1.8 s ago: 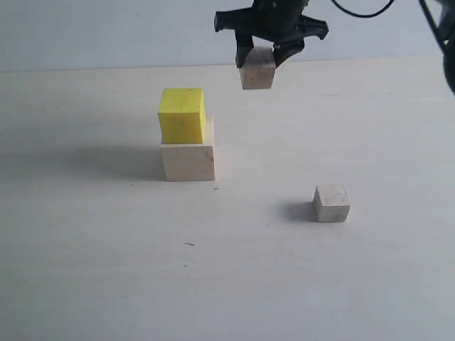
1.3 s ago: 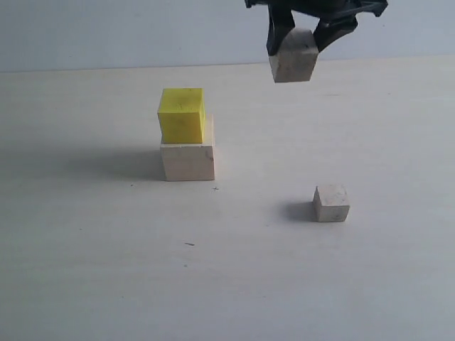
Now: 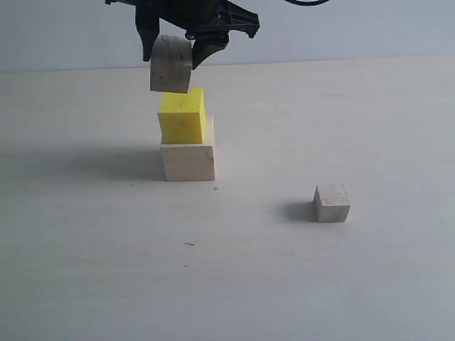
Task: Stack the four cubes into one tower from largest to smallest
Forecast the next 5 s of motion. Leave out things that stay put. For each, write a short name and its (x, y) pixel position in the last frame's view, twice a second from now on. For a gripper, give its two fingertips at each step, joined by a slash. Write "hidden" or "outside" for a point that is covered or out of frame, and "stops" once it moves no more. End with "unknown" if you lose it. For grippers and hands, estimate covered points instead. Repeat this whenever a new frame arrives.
medium wooden cube: (171, 64) (181, 75) (181, 75) (182, 85) (182, 84) (183, 84) (185, 83) (183, 83) (182, 85) stops
robot's right gripper: (145, 53)/(190, 63) (158, 68)/(200, 74) (158, 68)/(200, 74) (159, 77)/(200, 82) (159, 77)/(199, 82) (159, 75)/(200, 81) (161, 75)/(201, 81) (160, 75)/(201, 81) (156, 75)/(203, 82) (152, 54)/(202, 64) (155, 47)/(185, 52)

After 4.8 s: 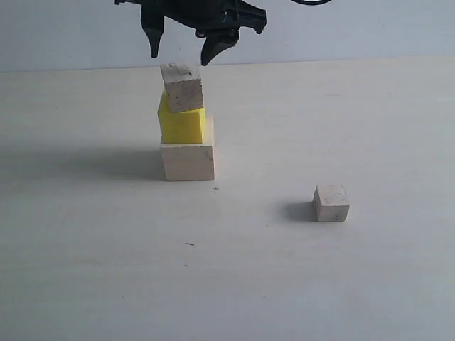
robot's right gripper: (153, 50)/(202, 60) (184, 19)/(185, 19) (225, 58)/(225, 58) (224, 74)/(224, 74) (216, 88)/(217, 88) (215, 94)/(215, 94) (207, 96)/(207, 96) (209, 96)/(209, 96) (209, 95)/(210, 95) (201, 94)/(201, 94) (202, 95)/(202, 95)

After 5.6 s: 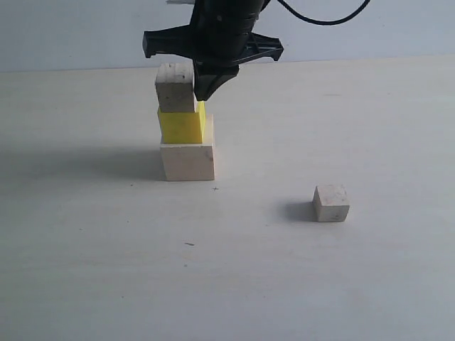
robot's right gripper: (198, 95)/(198, 95) (197, 81)/(197, 81) (207, 88)/(207, 88) (231, 17)/(231, 17) outside outside outside (399, 155)/(399, 155) (329, 178)/(358, 168) (284, 186)/(317, 181) (278, 107)/(322, 102)

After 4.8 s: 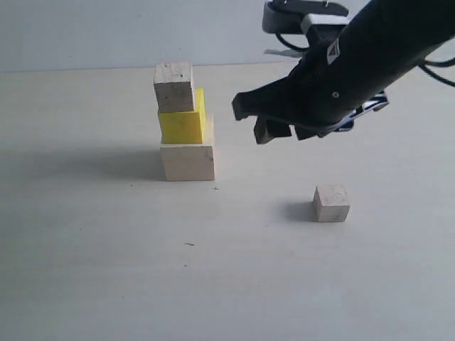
robot's right gripper: (253, 139)/(295, 136) (322, 88)/(368, 87) (321, 135)/(365, 135) (309, 169)/(357, 167) (317, 183)/(365, 177) (312, 184)/(358, 178) (306, 196)/(351, 191) (305, 195)/(350, 190) (303, 192)/(348, 188) (304, 203)/(347, 198) (308, 205)/(345, 201)

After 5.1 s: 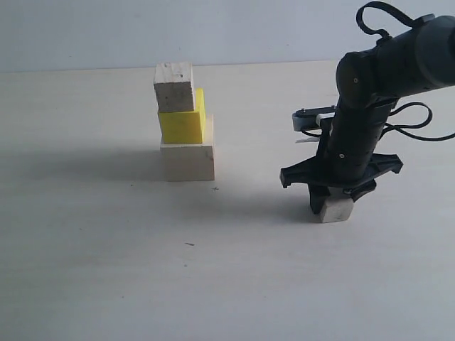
small wooden cube: (336, 205) (340, 143) (355, 78) (360, 42) (321, 18) (258, 1) (199, 1) (185, 22) (185, 30) (168, 42) (162, 52)
robot's right gripper: (313, 211)/(342, 207) (309, 162)/(338, 156) (340, 68)/(373, 64) (339, 38)/(372, 36) (316, 10)/(348, 2) outside outside (167, 21)/(173, 3) (167, 31)/(173, 14) (154, 42)/(159, 24) (145, 58)/(150, 39)

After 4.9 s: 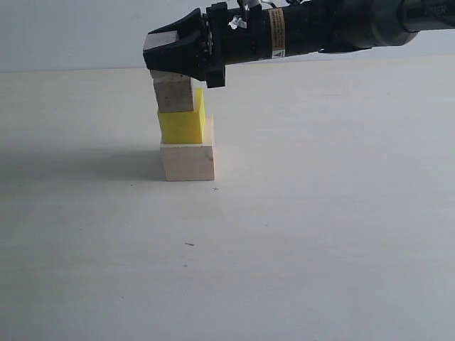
small wooden cube: (162, 54) (160, 43) (161, 49) (165, 56) (170, 58) stops
robot's right gripper: (145, 58)/(150, 39) (142, 47)/(146, 26) (145, 64)/(149, 44) (151, 59)/(155, 40) (152, 62)/(156, 42) (151, 66)/(157, 39) (154, 58)/(161, 32) (157, 5)/outside outside outside outside

